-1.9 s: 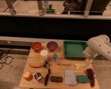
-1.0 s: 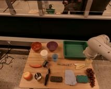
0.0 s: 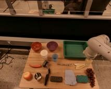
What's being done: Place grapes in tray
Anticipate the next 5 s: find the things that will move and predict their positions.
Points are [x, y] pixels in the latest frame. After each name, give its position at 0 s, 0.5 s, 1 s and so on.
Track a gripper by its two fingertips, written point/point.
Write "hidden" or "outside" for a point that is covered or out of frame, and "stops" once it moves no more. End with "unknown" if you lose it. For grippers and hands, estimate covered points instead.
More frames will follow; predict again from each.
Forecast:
robot's right gripper: [86, 65]/[83, 52] [86, 65]/[83, 52] [86, 65]/[83, 52] [86, 65]/[83, 52] [86, 65]/[83, 52] [86, 65]/[83, 52] [86, 65]/[83, 52] [86, 65]/[83, 52] [86, 65]/[83, 52] [87, 66]/[84, 53] [89, 68]/[86, 55]

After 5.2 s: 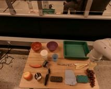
robot's right gripper: [90, 68]/[87, 56] [92, 71]/[89, 58] [94, 72]/[90, 59] [95, 73]/[90, 60] [96, 74]/[91, 61] [96, 75]/[91, 62] [97, 77]/[92, 64] [96, 81]/[91, 68] [92, 81]/[87, 68] [93, 79]/[87, 66] [94, 77]/[91, 69]

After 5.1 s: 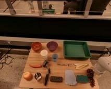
bunch of dark red grapes: [91, 77] [91, 77] [91, 77] [91, 77] [91, 77] [91, 77] [91, 77] [91, 77] [92, 75] [92, 71] [92, 70]
robot's right gripper: [94, 76]/[91, 70] [92, 74]/[92, 73] [93, 74]/[92, 73] [93, 74]/[92, 73] [92, 74]/[92, 73] [93, 74]/[92, 73] [93, 74]/[92, 73] [92, 74]/[92, 73] [94, 70]/[94, 69] [95, 67]/[94, 66] [95, 66]/[94, 65]

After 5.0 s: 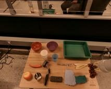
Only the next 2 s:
bunch of dark red grapes: [92, 70] [89, 68] [88, 62] [87, 56] [87, 51]
robot's right gripper: [95, 66]/[94, 65] [92, 64]/[91, 64] [90, 58]/[90, 58] [90, 52]/[90, 51] [88, 46]/[88, 45]

